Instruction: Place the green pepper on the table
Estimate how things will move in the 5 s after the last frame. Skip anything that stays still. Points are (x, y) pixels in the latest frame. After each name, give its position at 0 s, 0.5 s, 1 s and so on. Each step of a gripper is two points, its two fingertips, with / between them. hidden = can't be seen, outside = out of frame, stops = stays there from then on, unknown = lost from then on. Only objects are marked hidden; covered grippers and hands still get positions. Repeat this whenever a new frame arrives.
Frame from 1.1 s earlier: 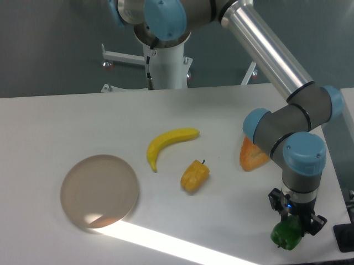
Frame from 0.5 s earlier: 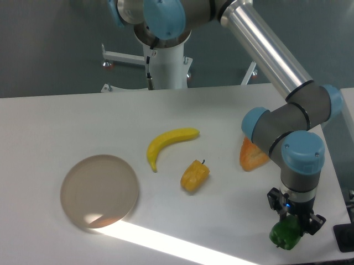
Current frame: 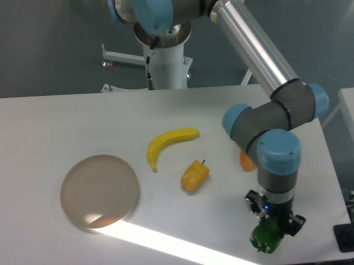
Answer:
green bell pepper: (267, 235) (248, 228) (242, 217) (242, 211) (243, 210) (244, 209) stops
gripper: (279, 233)/(265, 224) (259, 225)/(245, 218) (253, 212)/(241, 203) (254, 210)/(243, 201) (257, 207)/(247, 197) (256, 207)/(245, 198) (255, 208)/(244, 198) (259, 210)/(241, 194) (264, 212)/(240, 191) (264, 207)/(238, 186) (264, 205)/(238, 184)

